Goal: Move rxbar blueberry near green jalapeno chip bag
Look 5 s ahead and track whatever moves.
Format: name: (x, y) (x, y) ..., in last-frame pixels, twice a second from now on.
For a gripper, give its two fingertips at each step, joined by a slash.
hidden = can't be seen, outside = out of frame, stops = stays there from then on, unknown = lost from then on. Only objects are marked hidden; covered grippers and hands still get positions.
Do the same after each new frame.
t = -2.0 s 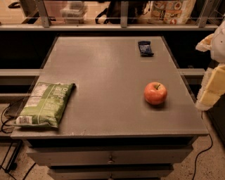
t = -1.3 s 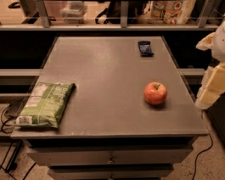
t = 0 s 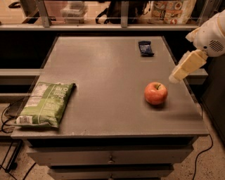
robot gripper with yellow fingers: (172, 80)/(187, 37) (167, 73)/(183, 36) (164, 72)/(182, 37) (153, 66)/(172, 36) (143, 61)/(163, 37) (141, 59)/(161, 38) (139, 56)/(159, 38) (138, 56)/(156, 40) (136, 56)/(153, 41) (135, 56)/(150, 43) (136, 55)/(146, 45)

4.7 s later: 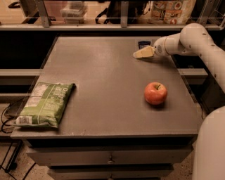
dark blue rxbar blueberry bar: (146, 49) (146, 49) (144, 49) (142, 49) (137, 43) (130, 33) (125, 30) (117, 32) (100, 39) (91, 45) (82, 52)
robot gripper with yellow fingers: (135, 56)/(149, 44) (136, 54)/(145, 46) (137, 53)/(142, 48) (138, 52)/(139, 49) (134, 47)/(136, 44) (128, 37)/(129, 33) (124, 35)/(125, 30) (116, 37)/(118, 32) (102, 44)/(104, 37) (93, 50)/(95, 42) (85, 57)/(87, 49)

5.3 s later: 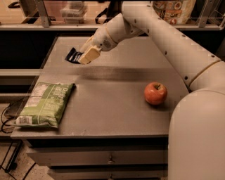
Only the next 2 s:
dark blue rxbar blueberry bar: (77, 57) (72, 69) (68, 76) (67, 80) (69, 81)
green jalapeno chip bag: (46, 105) (46, 105) (44, 106) (42, 110) (39, 118)
robot gripper with yellow fingers: (81, 62)/(82, 54) (75, 73)/(76, 66) (72, 81)/(72, 73) (71, 86)/(73, 73) (72, 94)/(77, 65)

